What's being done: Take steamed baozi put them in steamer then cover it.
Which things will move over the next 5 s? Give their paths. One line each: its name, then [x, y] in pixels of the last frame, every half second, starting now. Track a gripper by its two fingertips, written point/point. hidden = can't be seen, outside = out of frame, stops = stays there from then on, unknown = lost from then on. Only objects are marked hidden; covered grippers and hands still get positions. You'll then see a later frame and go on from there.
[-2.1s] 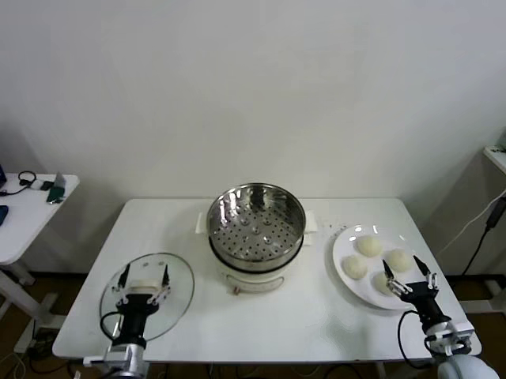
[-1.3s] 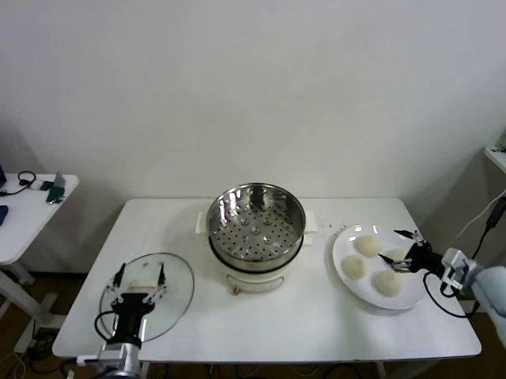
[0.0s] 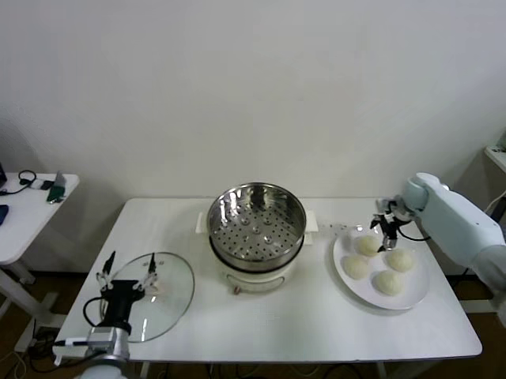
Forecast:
white baozi: [368, 246] [368, 246] [367, 246] [367, 239] [347, 207] [312, 165] [284, 177] [272, 192] [259, 206] [255, 212] [255, 212]
robot's left gripper: [114, 252]/[152, 253] [112, 253]/[150, 254] [110, 254]/[148, 255] [107, 255]/[145, 255] [108, 257]/[147, 257] [110, 261]/[148, 261] [106, 264]/[144, 264] [106, 262]/[145, 262] stops
robot's right gripper: [371, 231]/[378, 254] [368, 234]/[376, 257] [367, 237]/[374, 257] [368, 229]/[376, 247] [341, 179]/[354, 197] [290, 160]/[310, 173] [253, 187]/[276, 192] [244, 205]/[268, 207] [243, 210]/[269, 211] [248, 195]/[276, 197] [297, 180]/[319, 200]

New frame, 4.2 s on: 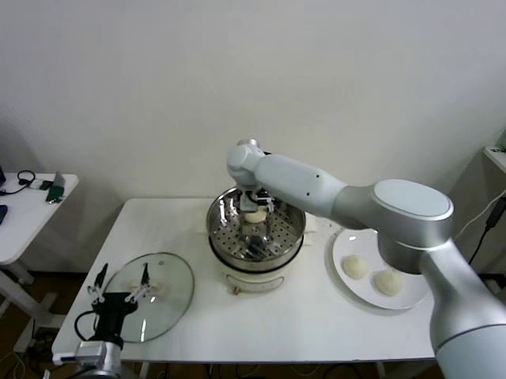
white baozi: [355, 267] [355, 267] [355, 267] [355, 267] [355, 267] [355, 267] [355, 263] [351, 243] [318, 205] [281, 192] [259, 210]
robot's left gripper: [106, 264]/[145, 264] [108, 263]/[147, 263] [110, 262]/[149, 262] [107, 264]/[146, 265] [109, 266]/[148, 267] [108, 267]/[147, 268] [108, 268]/[147, 268] [109, 267]/[148, 268] [118, 265]/[157, 266] [123, 257]/[162, 260] [123, 257]/[162, 259]
robot's right gripper: [243, 208]/[270, 208] [260, 182]/[288, 191] [325, 192]/[342, 216] [357, 236]/[368, 262] [358, 252]/[366, 277] [353, 257]/[360, 281] [354, 256]/[360, 277] [350, 230]/[355, 251] [316, 180]/[319, 202] [264, 188]/[268, 210] [241, 214]/[245, 236]

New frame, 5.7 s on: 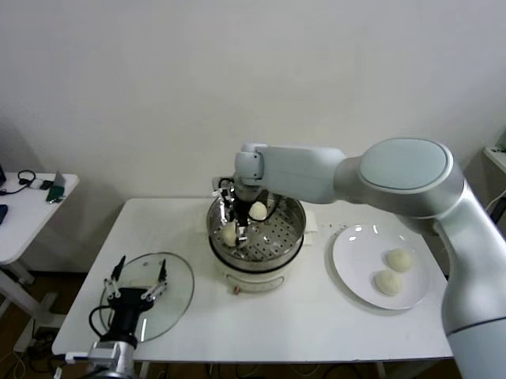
white baozi: [388, 282] [388, 282] [388, 282] [388, 282] [388, 282] [388, 282] [387, 281] [380, 269] [354, 216] [307, 204] [288, 223]
robot's right gripper: [233, 220]/[239, 245] [253, 205]/[261, 230] [317, 205]/[328, 230] [370, 242]/[382, 269] [386, 266]/[398, 293] [384, 268]/[396, 294] [383, 271]/[394, 294] [372, 257]/[385, 278] [340, 205]/[361, 222] [291, 202]/[316, 211] [261, 229]/[288, 231]

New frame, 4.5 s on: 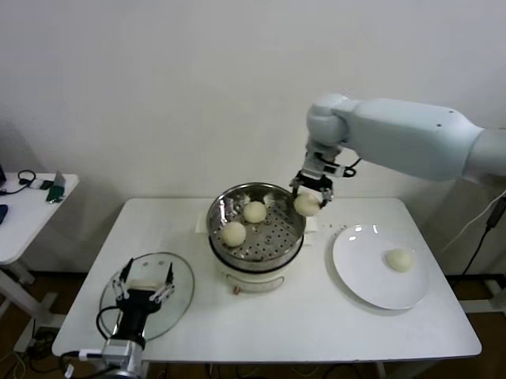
white baozi: [307, 204] [288, 223] [269, 243] [266, 248] stops
white baozi: [399, 260] [399, 260] [399, 260] [399, 260] [399, 260] [399, 260] [399, 260] [399, 260] [399, 260] [388, 246] [369, 223]
robot's left gripper: [132, 259]/[170, 263] [128, 263]/[166, 266] [127, 264]/[165, 267] [126, 266]/[164, 268] [127, 263]/[165, 265] [127, 259]/[165, 262] [125, 263]/[163, 265] [124, 265]/[162, 268] stops
robot's right gripper: [291, 202]/[316, 211] [261, 229]/[288, 231] [255, 248]/[281, 248] [251, 247]/[282, 246] [264, 213]/[295, 219] [329, 197]/[350, 219] [379, 222]/[392, 247] [396, 239]/[408, 263] [396, 247]/[408, 271] [395, 250]/[406, 272] [394, 243]/[403, 263]

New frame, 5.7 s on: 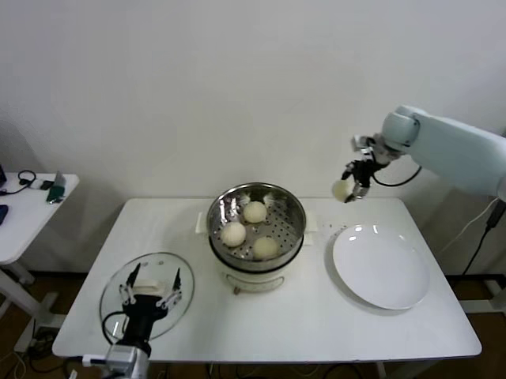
white baozi: [343, 190] [308, 196] [286, 209] [280, 221] stops
robot's left gripper: [139, 264]/[177, 268] [148, 264]/[186, 270] [146, 265]/[183, 271] [145, 264]/[183, 271] [146, 263]/[183, 270] [145, 261]/[183, 268] [143, 254]/[180, 262] [134, 249]/[172, 257] [131, 252]/[163, 268] [146, 265]/[158, 286] [146, 271]/[148, 292]
robot's right gripper: [340, 181]/[344, 202] [304, 185]/[309, 206] [282, 202]/[288, 223] [281, 212]/[288, 233] [280, 206]/[287, 230] [286, 189]/[292, 214] [293, 169]/[288, 196] [323, 166]/[305, 189] [354, 186]/[329, 199] [378, 222]/[351, 228] [389, 239]/[361, 243]

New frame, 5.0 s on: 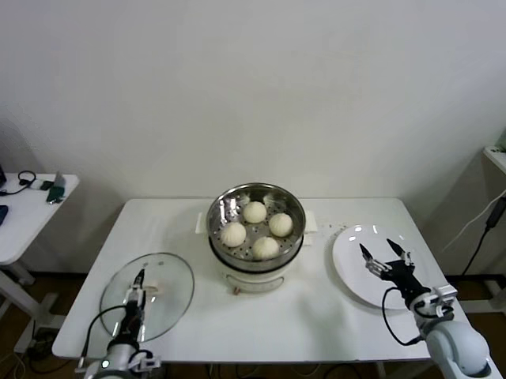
round glass lid: [147, 297] [147, 297] [147, 297] [144, 295] [132, 283] [120, 263] [126, 235] [168, 219] [217, 210] [240, 217] [255, 222]
robot's left gripper: [146, 271]/[148, 292] [143, 262]/[145, 282] [145, 260]/[148, 278] [147, 265]/[148, 272] [142, 263]/[143, 265] [117, 235]/[118, 237] [115, 202]/[116, 204] [164, 186]/[165, 188] [216, 178]/[216, 180] [244, 186]/[245, 188] [254, 191]/[255, 193]
robot's right gripper: [389, 239]/[361, 243] [392, 245]/[364, 249] [392, 248]/[364, 252] [393, 248]/[365, 253] [396, 248]/[368, 253] [390, 245]/[362, 252] [376, 235]/[349, 243] [381, 232]/[354, 239] [397, 234]/[369, 241] [407, 239]/[379, 244] [410, 240]/[382, 246]

